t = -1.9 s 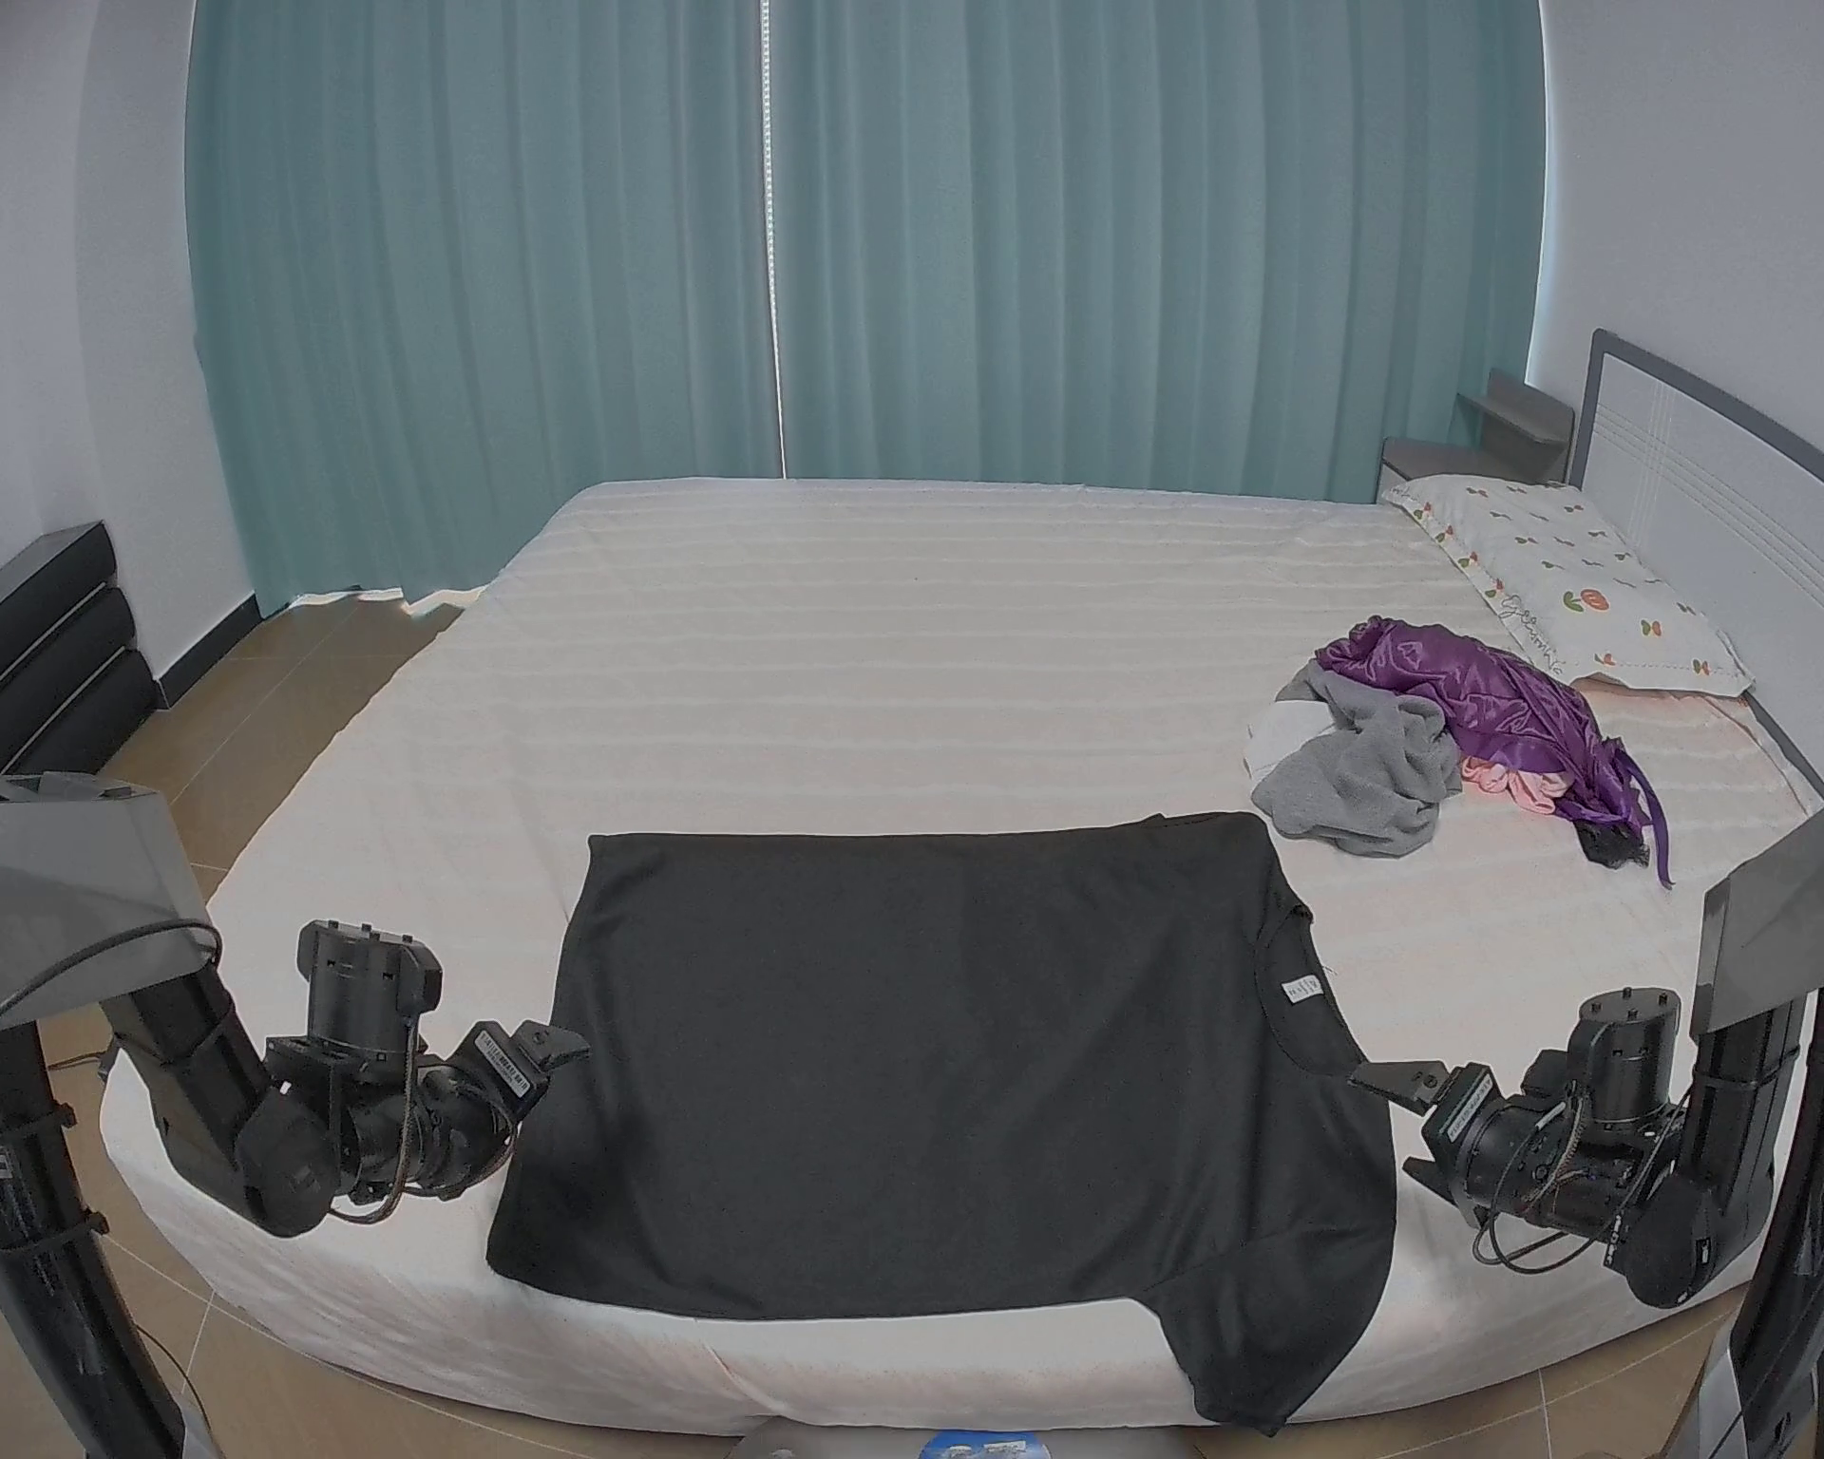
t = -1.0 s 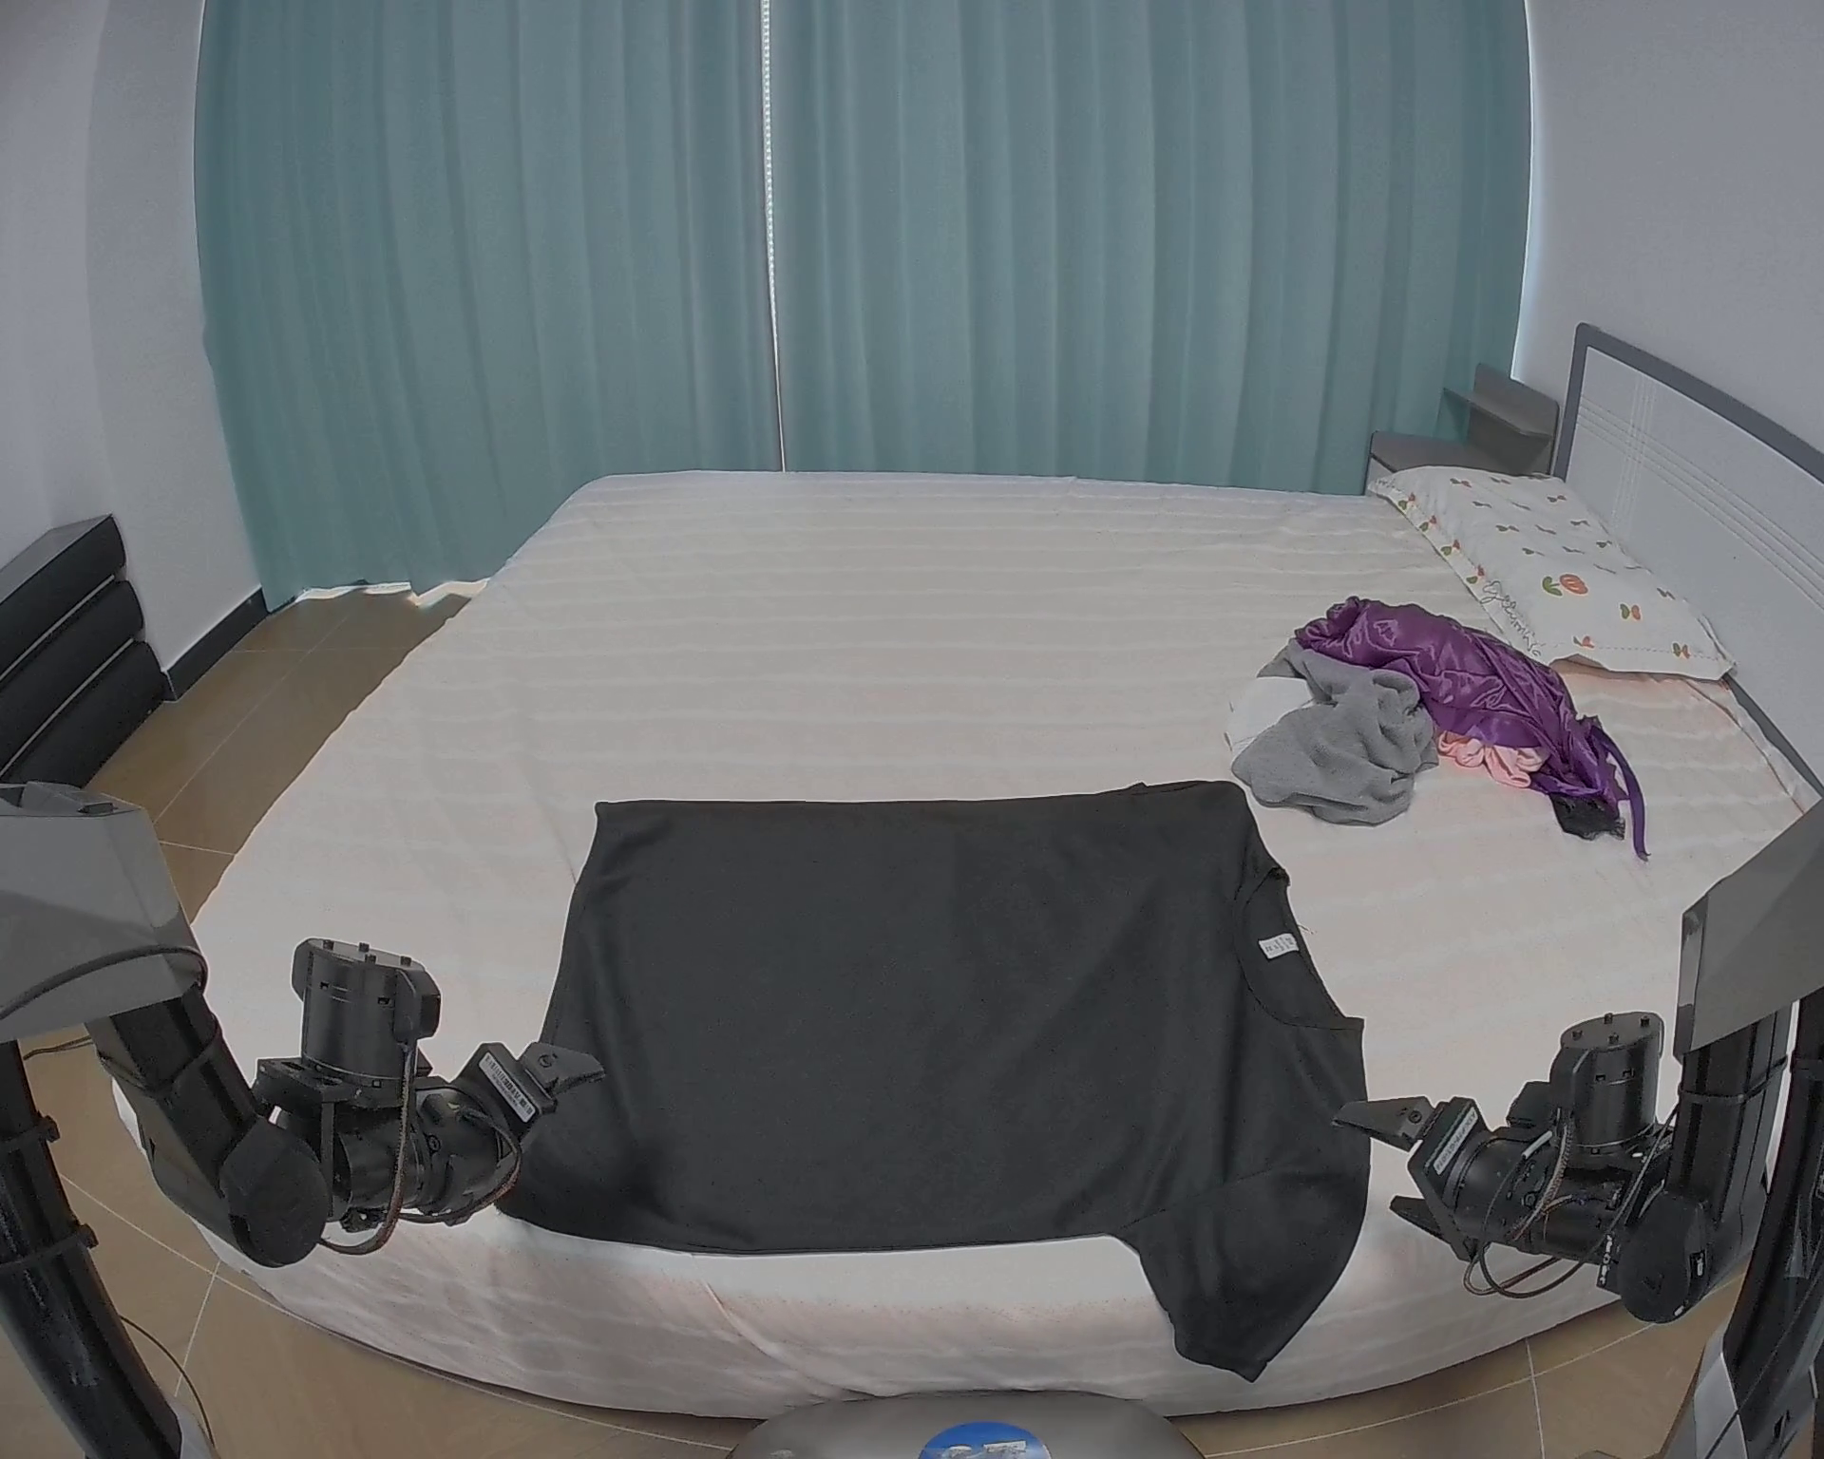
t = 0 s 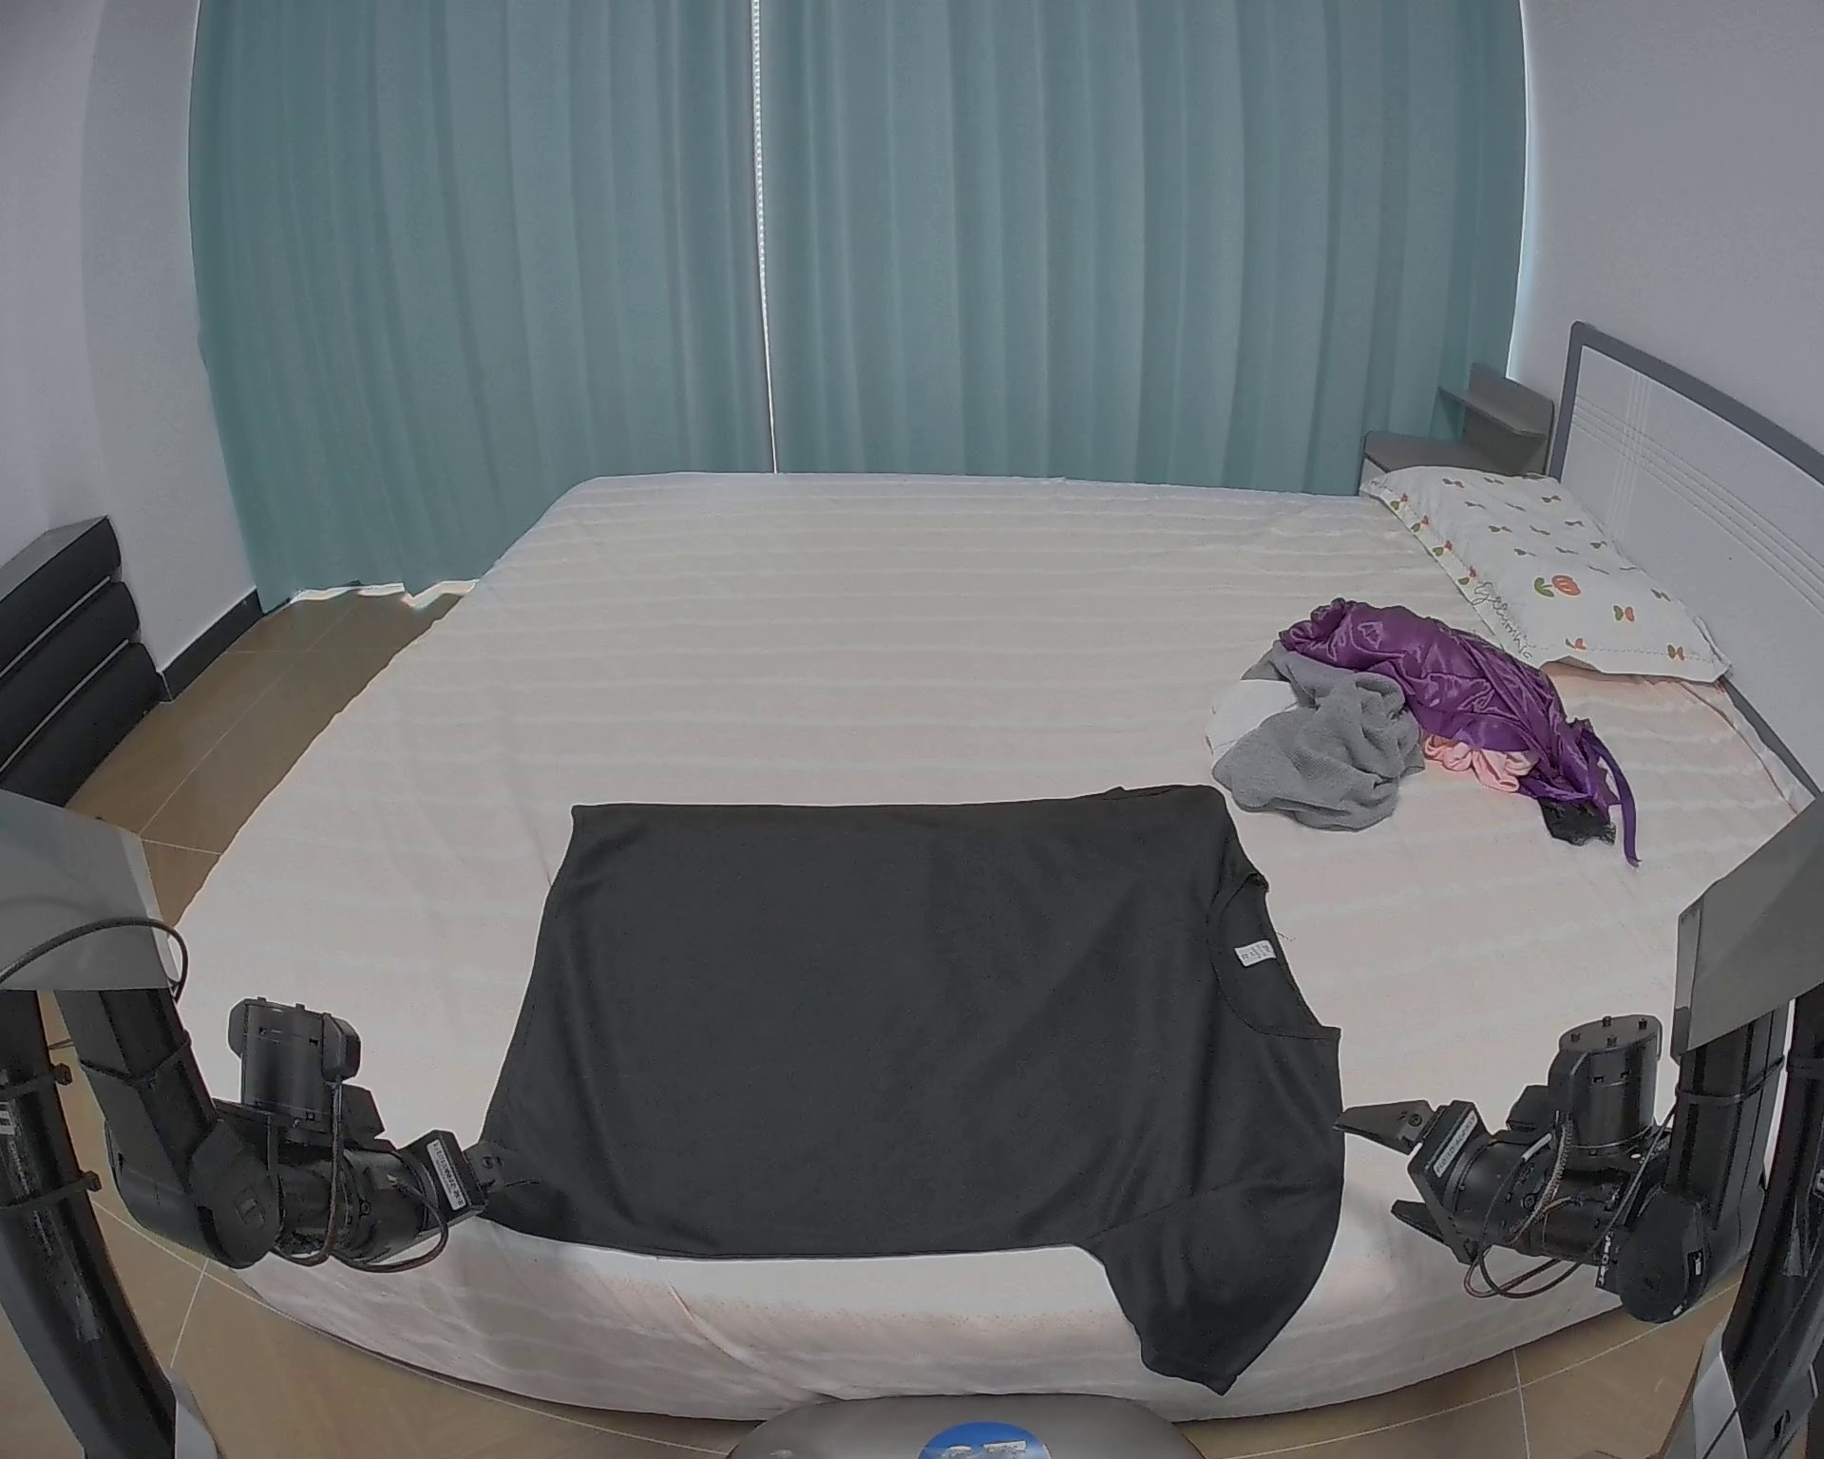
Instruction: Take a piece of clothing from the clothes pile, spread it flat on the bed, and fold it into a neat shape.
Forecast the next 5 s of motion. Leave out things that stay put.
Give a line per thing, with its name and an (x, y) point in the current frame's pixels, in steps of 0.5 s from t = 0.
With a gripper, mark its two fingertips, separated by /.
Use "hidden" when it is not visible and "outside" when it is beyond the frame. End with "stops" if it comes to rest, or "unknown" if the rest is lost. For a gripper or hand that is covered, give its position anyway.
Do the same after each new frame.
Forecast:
robot's left gripper: (439, 1218)/(533, 1169) (448, 1213)/(551, 1170) (495, 1198)/(501, 1195) stops
robot's right gripper: (1345, 1121)/(1399, 1205) (1345, 1122)/(1399, 1206) (1345, 1122)/(1399, 1205) (1324, 1133)/(1383, 1210) (1294, 1141)/(1364, 1205) (1279, 1129)/(1356, 1183) (1328, 1117)/(1332, 1120) (1322, 1044)/(1326, 1047) (1282, 1000)/(1351, 1047) (1292, 1080)/(1363, 1128) (1244, 1167)/(1325, 1195)

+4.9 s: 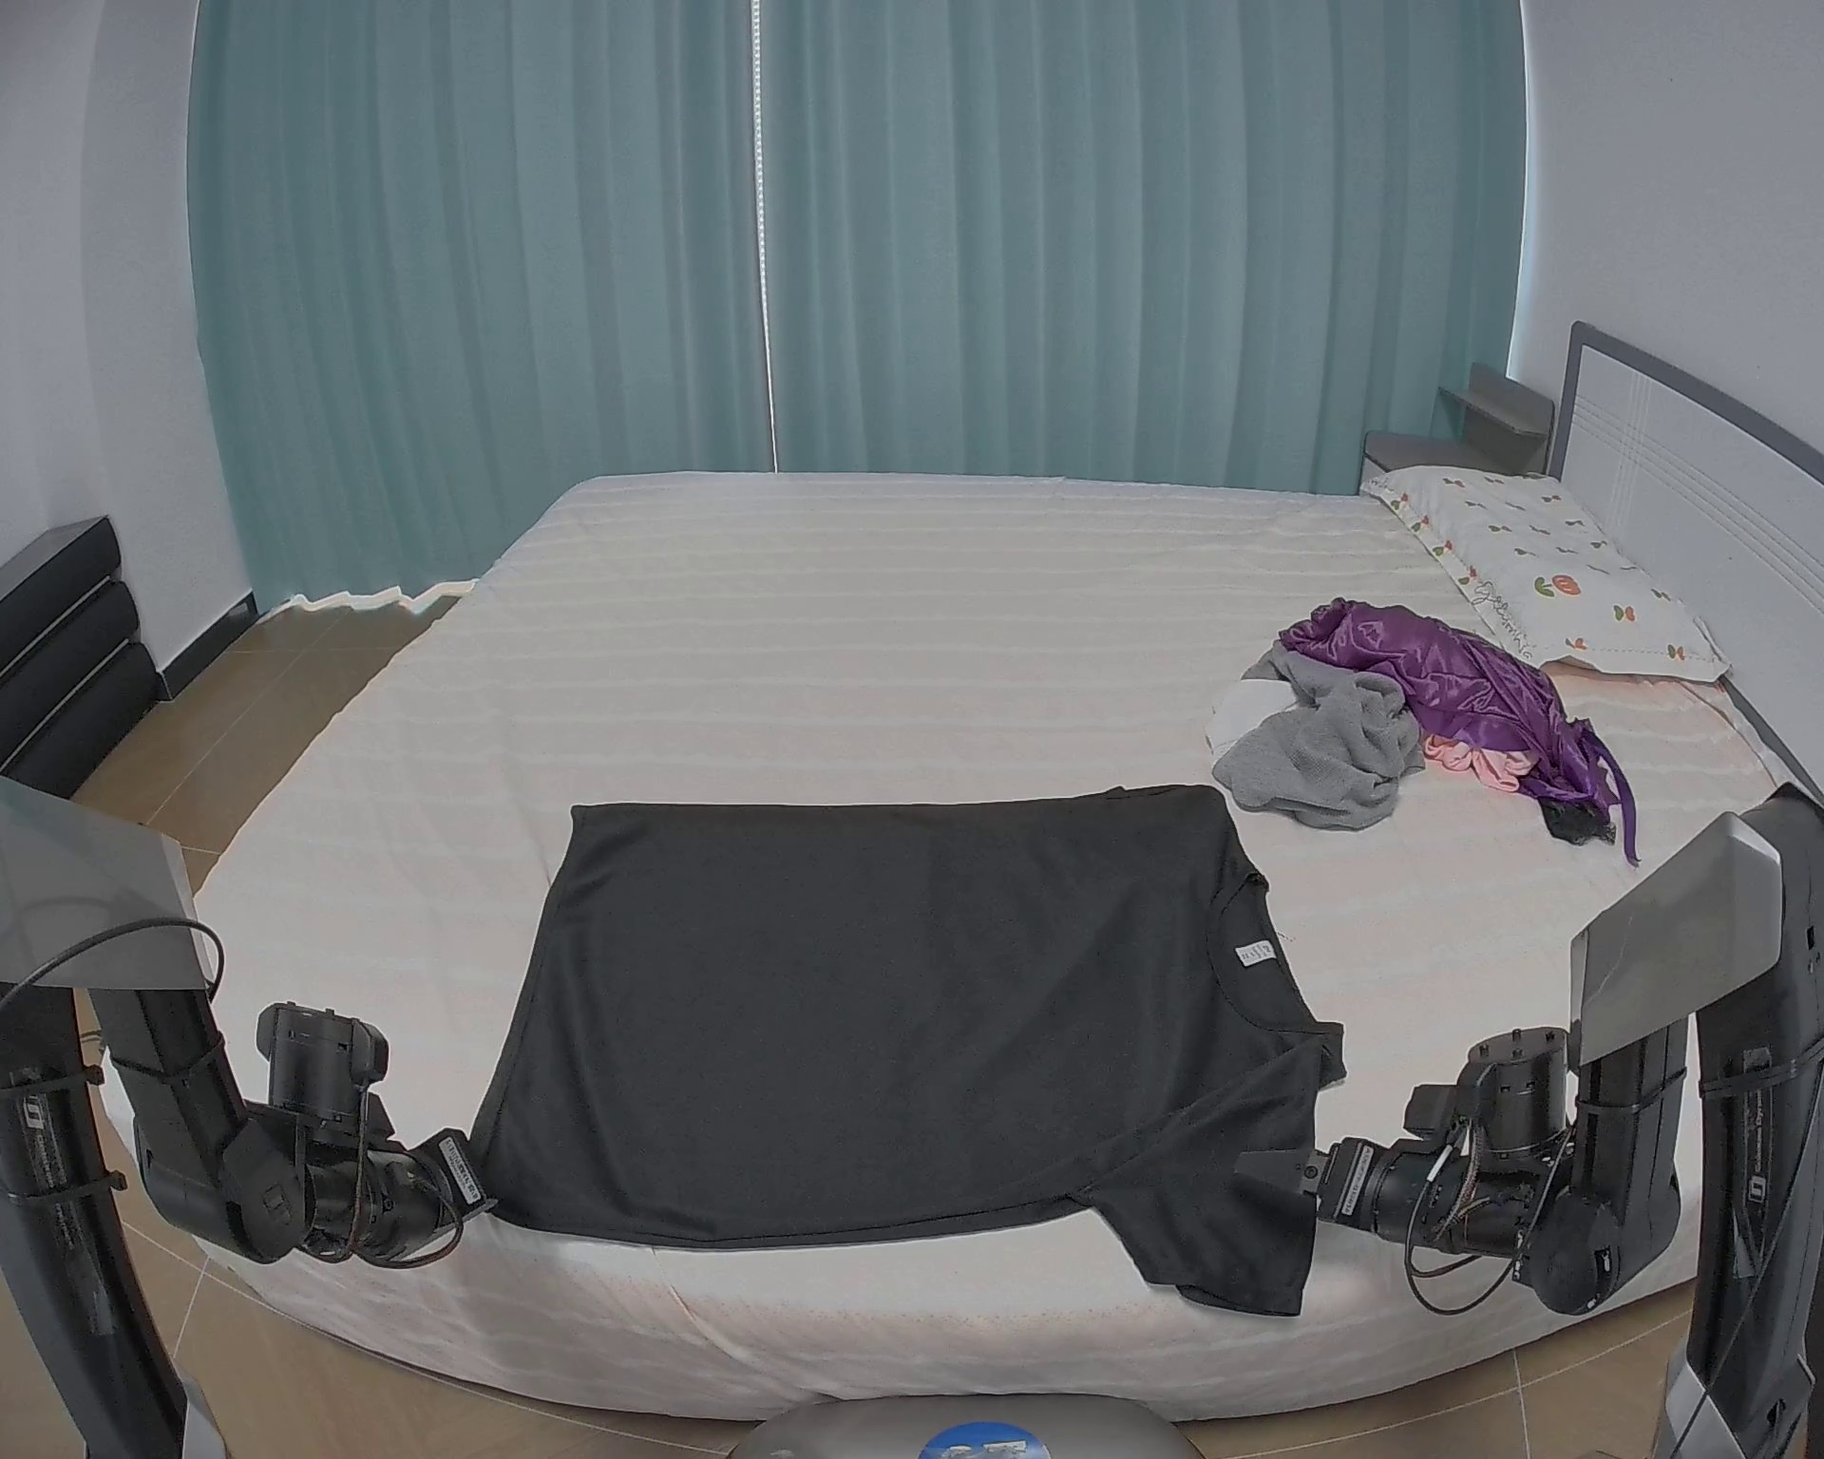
black T-shirt: (926, 1032) (926, 1032) (926, 1032) (927, 1030) (929, 1028) (930, 1037) (934, 1066) (934, 1099) (934, 1117) (940, 1066) (940, 1053)
robot's left gripper: (483, 1198)/(488, 1195) (483, 1198)/(488, 1195) (483, 1198)/(488, 1195) (482, 1197)/(488, 1193) (459, 1176)/(465, 1173) (448, 1182)/(454, 1179) (437, 1210)/(444, 1208) (410, 1261)/(417, 1261) (394, 1292)/(402, 1294) (400, 1137)/(408, 1137) (414, 1092)/(420, 1091)
robot's right gripper: (1247, 1160)/(1327, 1189) (1239, 1154)/(1320, 1183) (1283, 1167)/(1292, 1171) (1322, 1168)/(1326, 1170) (1363, 1175)/(1367, 1177) (1381, 1206)/(1384, 1208) (1416, 1239)/(1421, 1240) (1442, 1270)/(1446, 1271) (1467, 1273)/(1471, 1273) (1465, 1186)/(1470, 1187) (1448, 1116)/(1452, 1117)

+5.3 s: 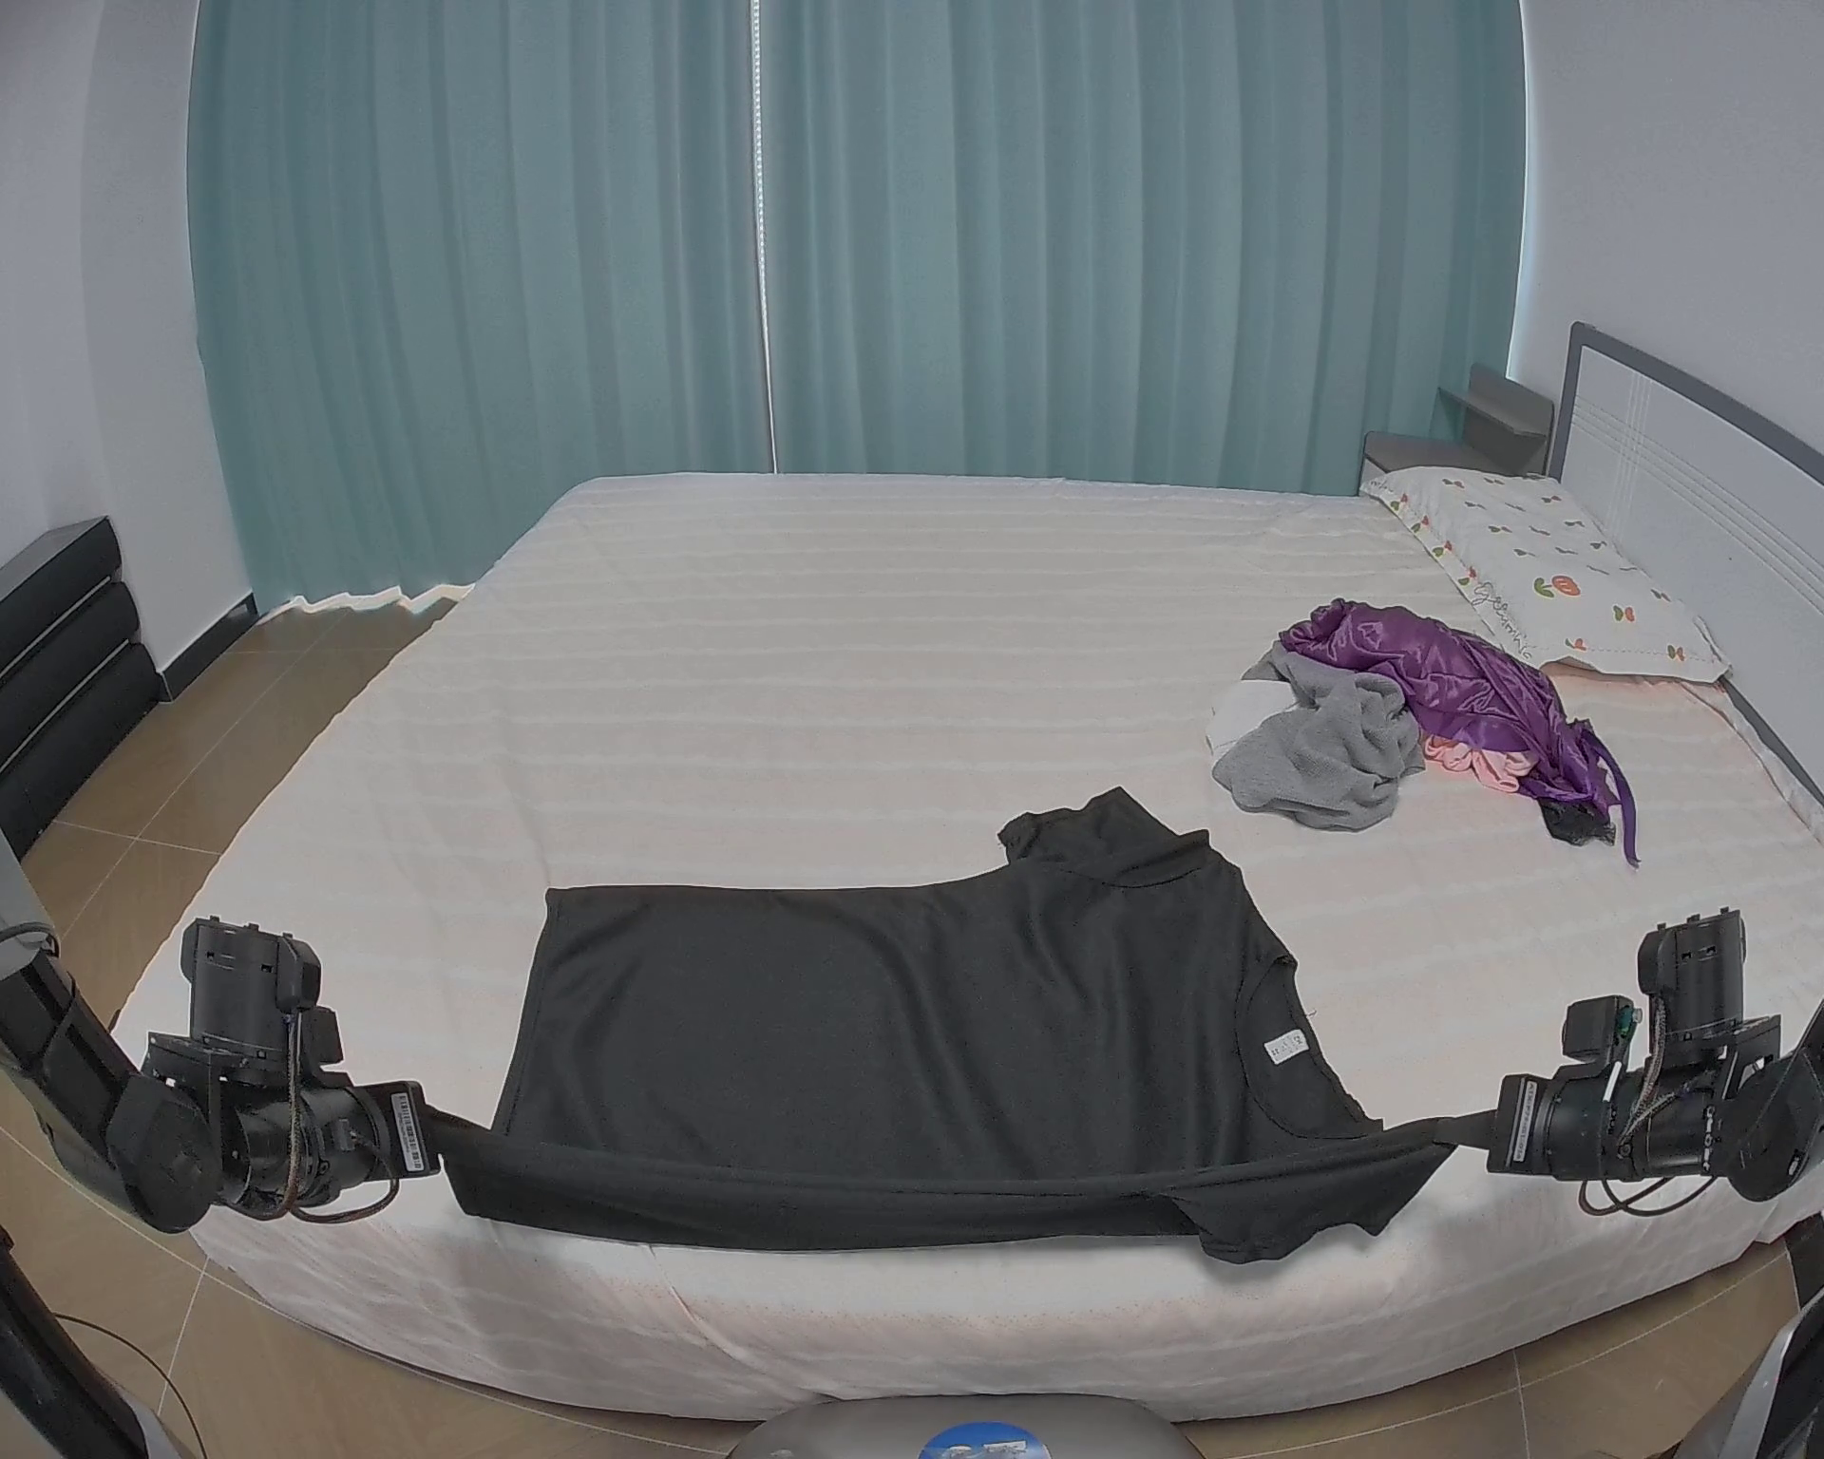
robot's left gripper: (409, 1122)/(417, 1122) (421, 1106)/(428, 1105) (458, 1076)/(465, 1075) (493, 1074)/(499, 1073) (498, 1085)/(548, 1074) (454, 1078)/(559, 1035) (457, 1089)/(547, 1013) (471, 1098)/(554, 1012) (499, 1146)/(593, 1071) (514, 1109)/(545, 1084) (510, 1100)/(515, 1096)
robot's right gripper: (1443, 1131)/(1448, 1132) (1436, 1119)/(1441, 1119) (1398, 1076)/(1403, 1077) (1360, 1063)/(1364, 1064) (1306, 1061)/(1362, 1080) (1306, 1056)/(1387, 1103) (1332, 1027)/(1385, 1111) (1328, 1066)/(1379, 1147) (1320, 1082)/(1373, 1160) (1314, 1090)/(1370, 1166) (1309, 1092)/(1368, 1163)

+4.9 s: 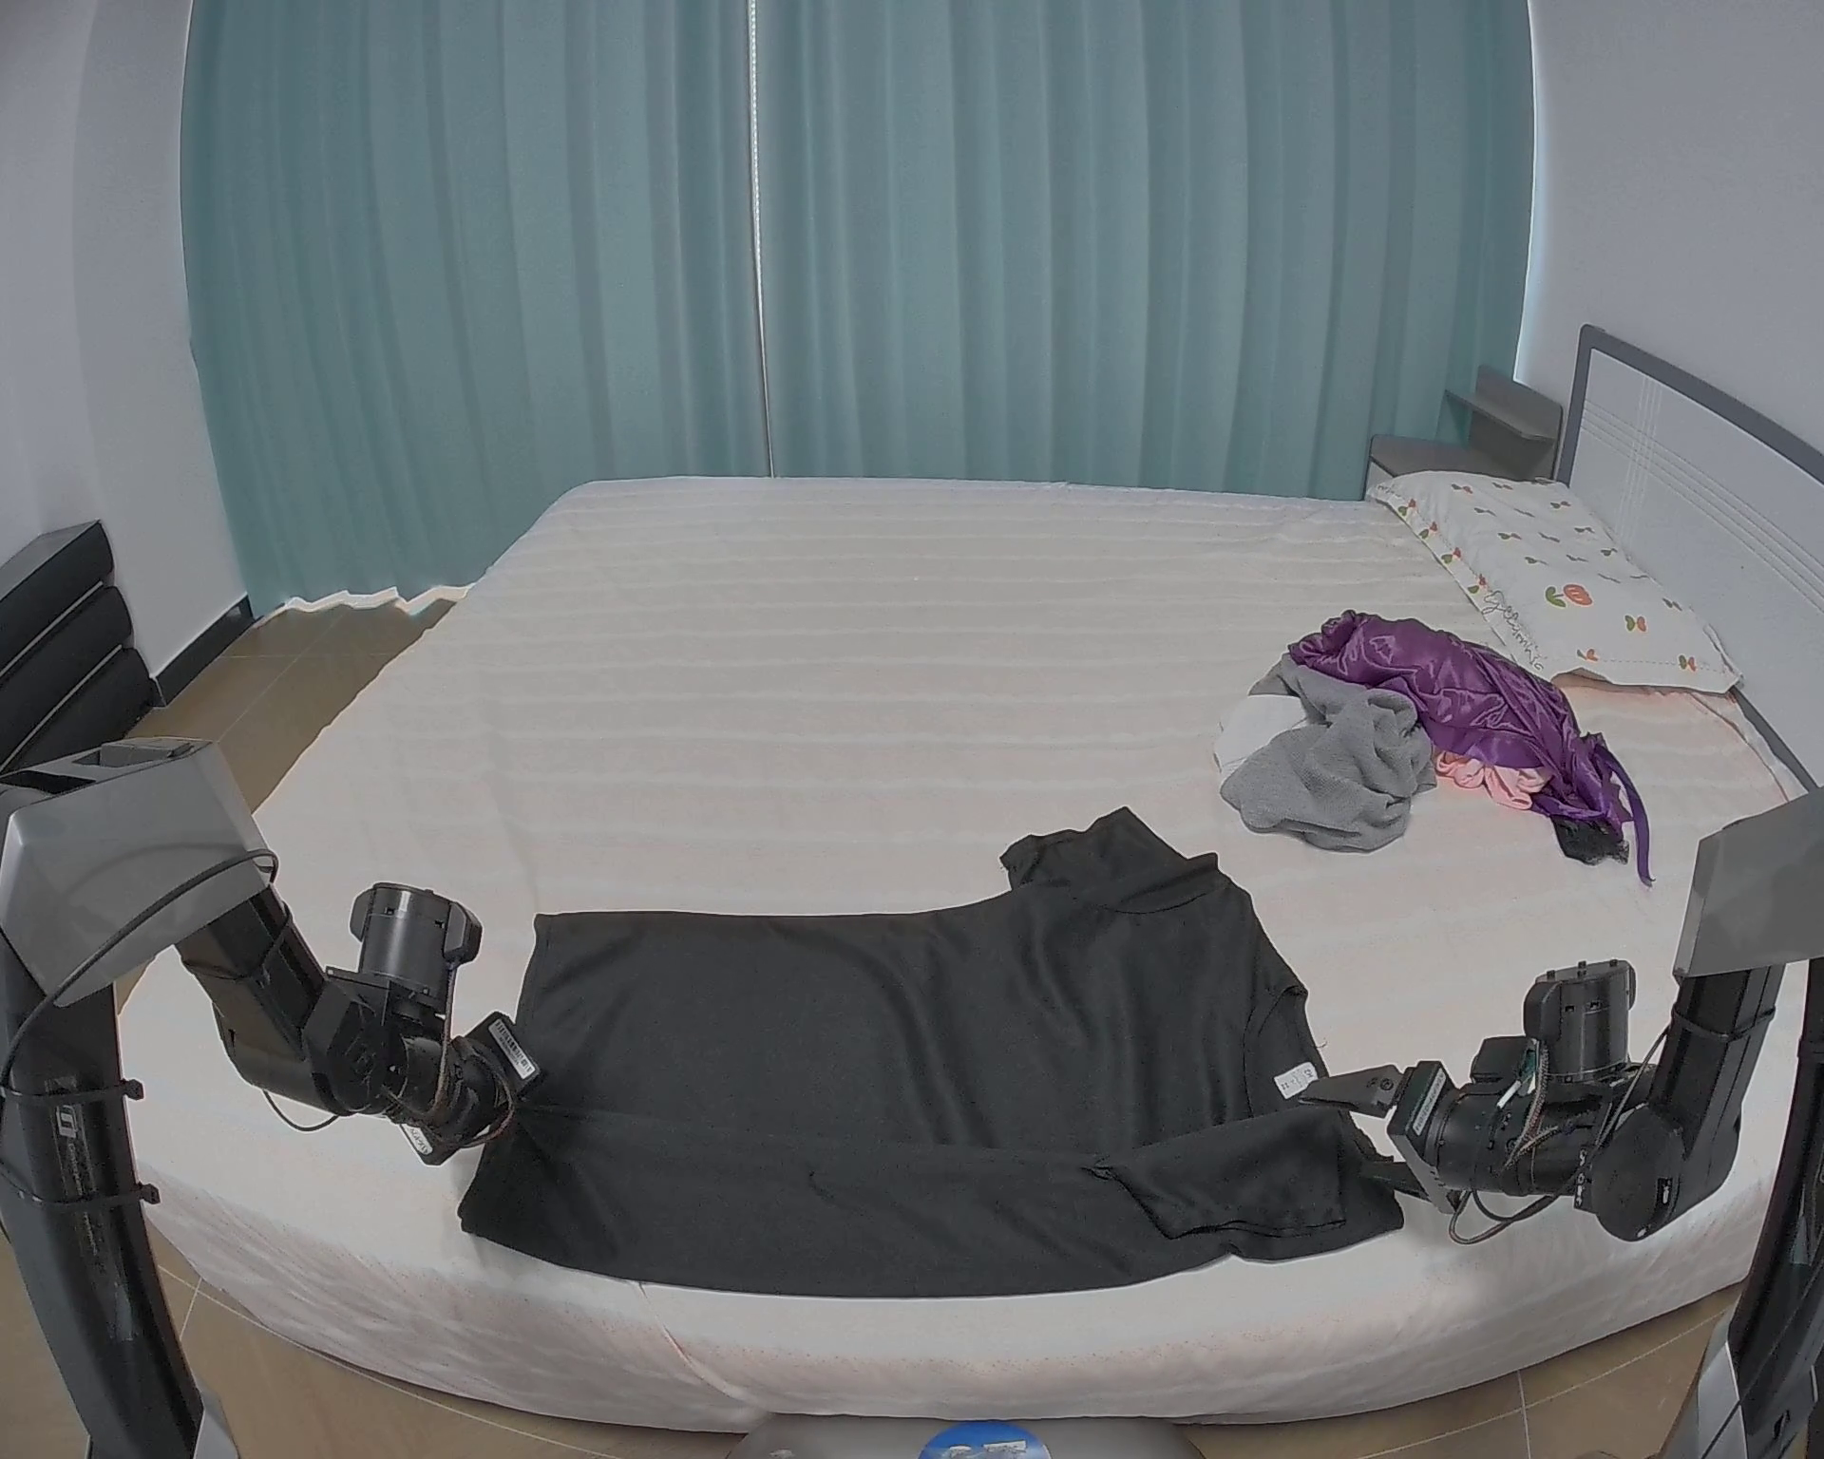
black T-shirt: (940, 1089) (940, 1089) (940, 1089) (940, 1087) (940, 1085) (940, 1083) (940, 1083) (940, 1083) (940, 1071) (940, 1055) (940, 1043)
robot's left gripper: (511, 1100)/(516, 1096) (510, 1103)/(515, 1099) (510, 1106)/(515, 1102) (510, 1108)/(515, 1103) (490, 1101)/(495, 1097) (493, 1093)/(498, 1089) (457, 1123)/(543, 1048) (453, 1174)/(540, 1096) (444, 1198)/(532, 1122) (442, 1184)/(536, 1117) (488, 1168)/(496, 1162)
robot's right gripper: (1310, 1094)/(1367, 1168) (1291, 1066)/(1356, 1125) (1265, 1078)/(1338, 1117) (1307, 1116)/(1319, 1120) (1334, 1107)/(1338, 1109) (1331, 1103)/(1335, 1104) (1300, 1091)/(1361, 1118) (1335, 1078)/(1396, 1135) (1327, 1125)/(1381, 1204) (1318, 1138)/(1372, 1217) (1325, 1144)/(1382, 1222)

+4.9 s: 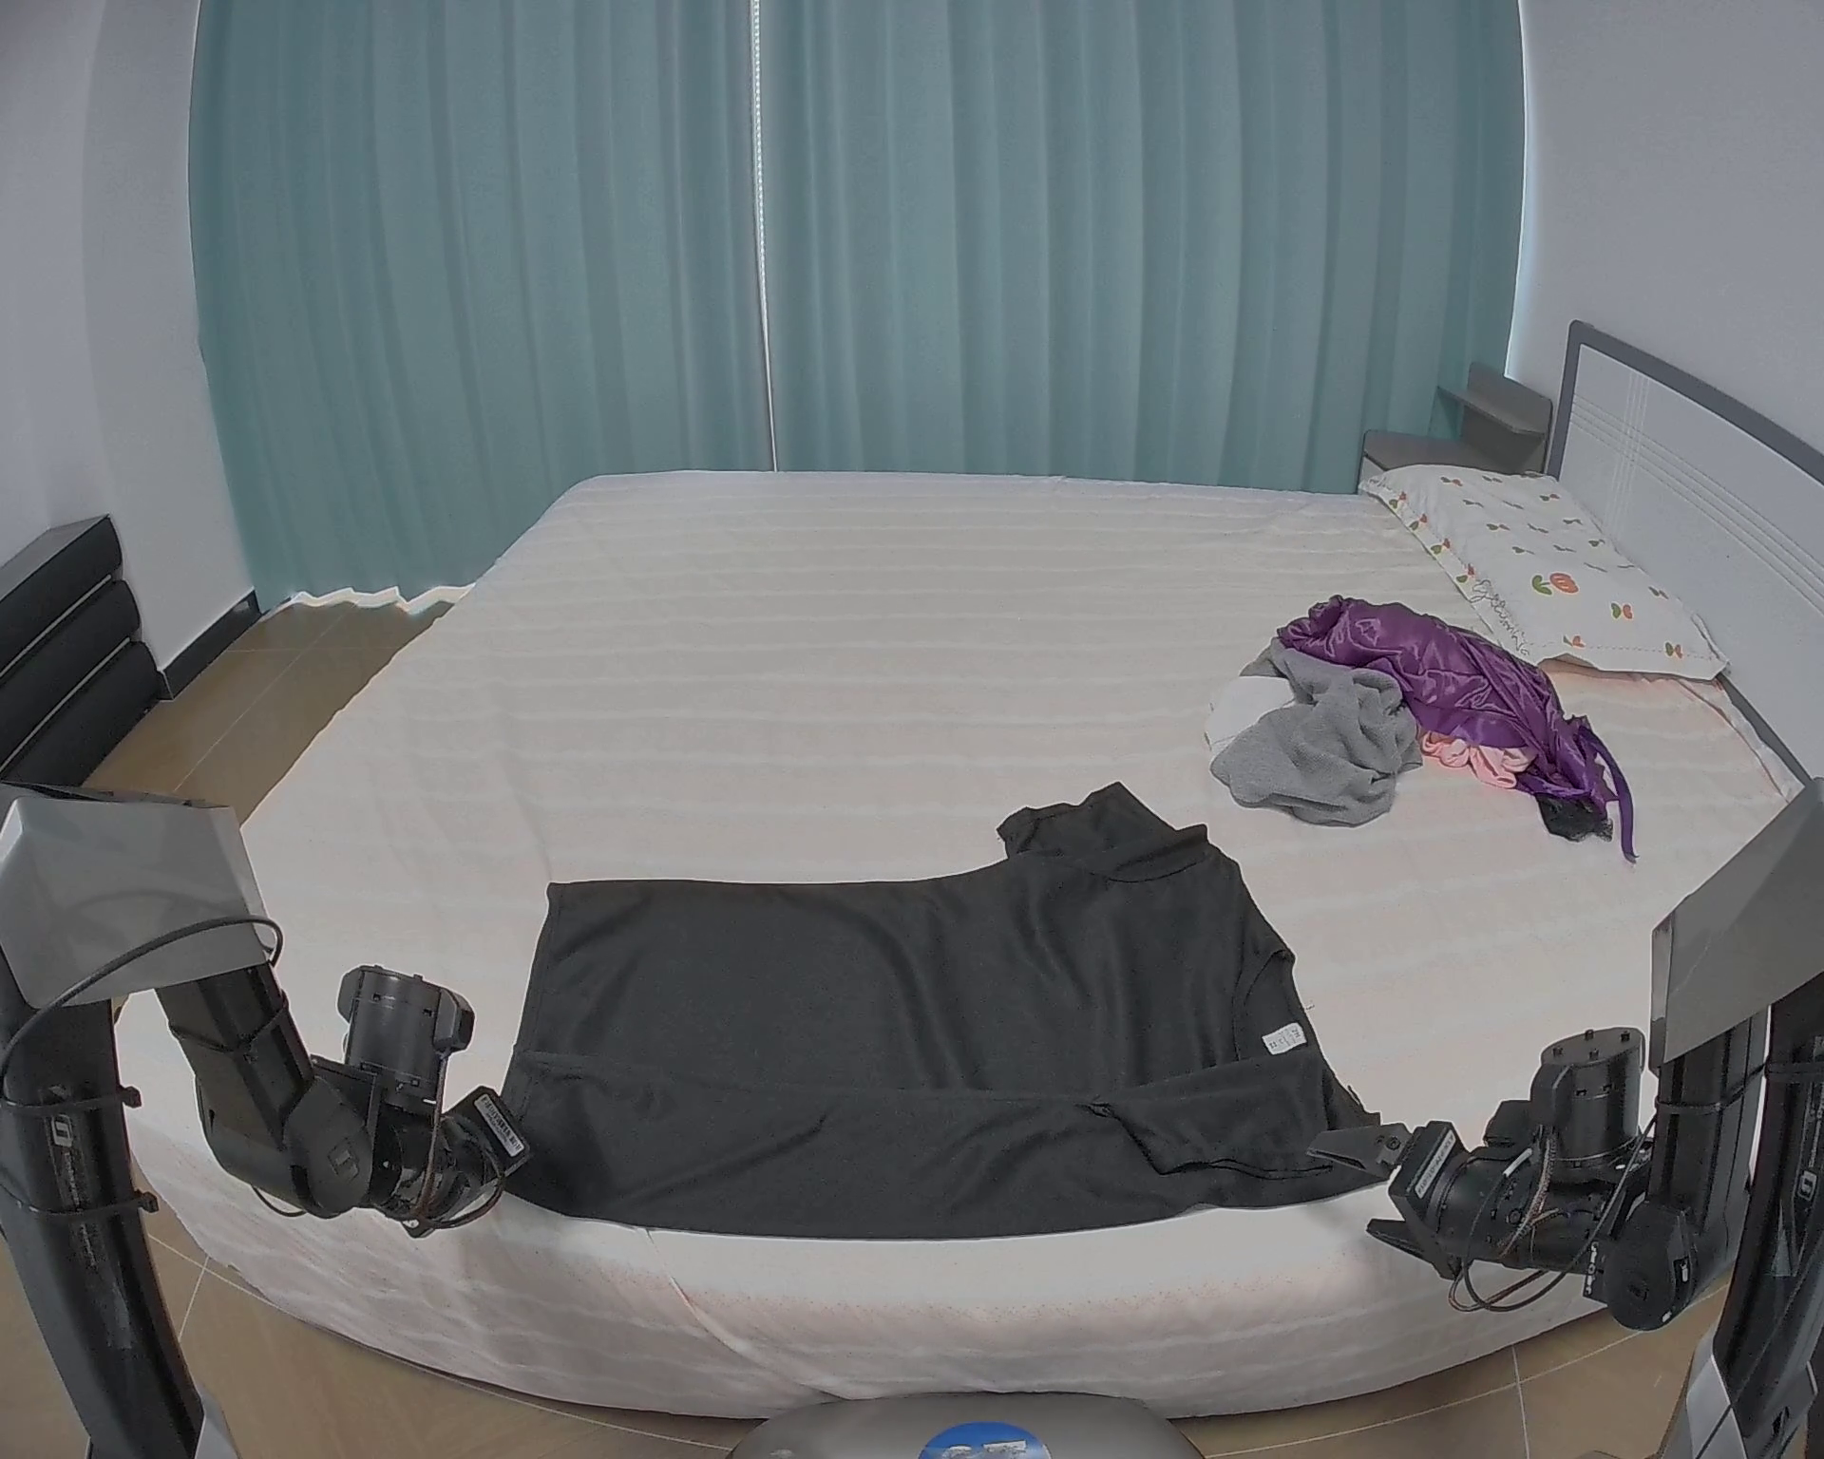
robot's left gripper: (484, 1173)/(512, 1151) (476, 1175)/(481, 1171) (477, 1174)/(482, 1169) (477, 1171)/(482, 1167) (470, 1168)/(475, 1164) (461, 1175)/(466, 1171) (437, 1206)/(505, 1158) (436, 1184)/(522, 1106) (441, 1171)/(522, 1086) stops
robot's right gripper: (1319, 1146)/(1375, 1224) (1334, 1146)/(1396, 1221) (1334, 1158)/(1398, 1231) (1337, 1122)/(1393, 1184) (1390, 1147)/(1394, 1151) (1398, 1174)/(1402, 1178) (1375, 1170)/(1412, 1205) (1336, 1089)/(1397, 1170) (1288, 1125)/(1354, 1202) (1285, 1136)/(1342, 1200) (1319, 1156)/(1323, 1160)

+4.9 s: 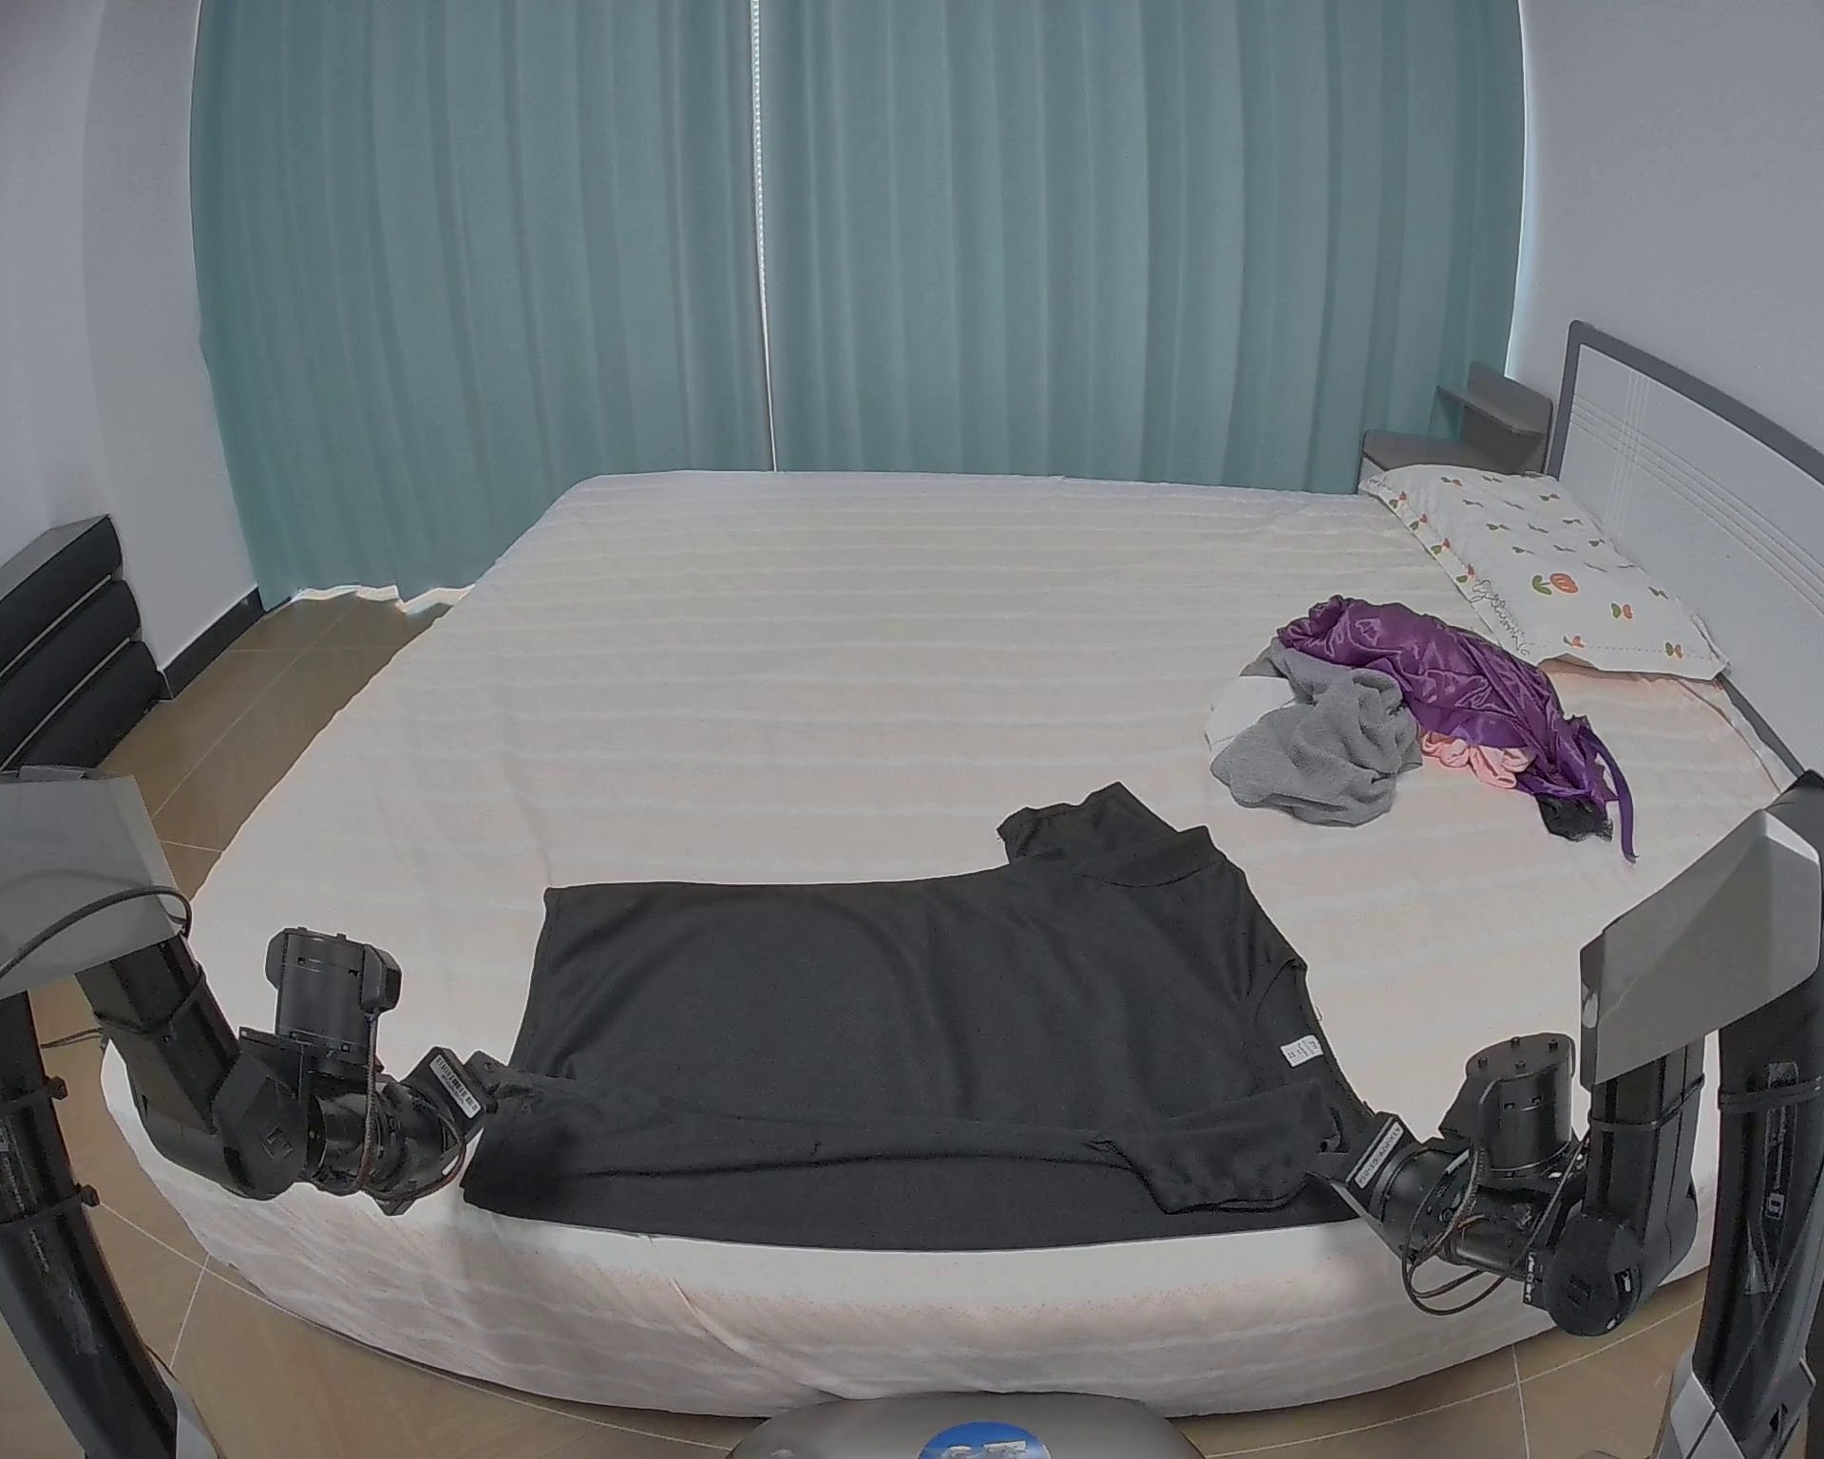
black T-shirt: (940, 1052) (940, 1053) (940, 1054) (940, 1054) (940, 1054) (940, 1054) (940, 1054) (940, 1056) (942, 1077) (943, 1107) (943, 1109)
robot's left gripper: (442, 1171)/(522, 1086) (441, 1171)/(521, 1085) (440, 1172)/(521, 1087) (440, 1169)/(520, 1083) (440, 1168)/(519, 1082) (440, 1168)/(519, 1082) (440, 1168)/(520, 1081) (441, 1162)/(519, 1075) (445, 1145)/(515, 1051) (442, 1110)/(512, 1014) (480, 939)/(555, 853)
robot's right gripper: (1318, 1164)/(1322, 1168) (1332, 1139)/(1335, 1144) (1339, 1184)/(1352, 1196) (1308, 1083)/(1372, 1156) (1269, 1059)/(1337, 1124) (1295, 1061)/(1330, 1095) (1327, 1068)/(1330, 1071) (1293, 1031)/(1356, 1098) (1314, 1025)/(1372, 1098) (1329, 1017)/(1379, 1097) (1331, 1013)/(1380, 1094)

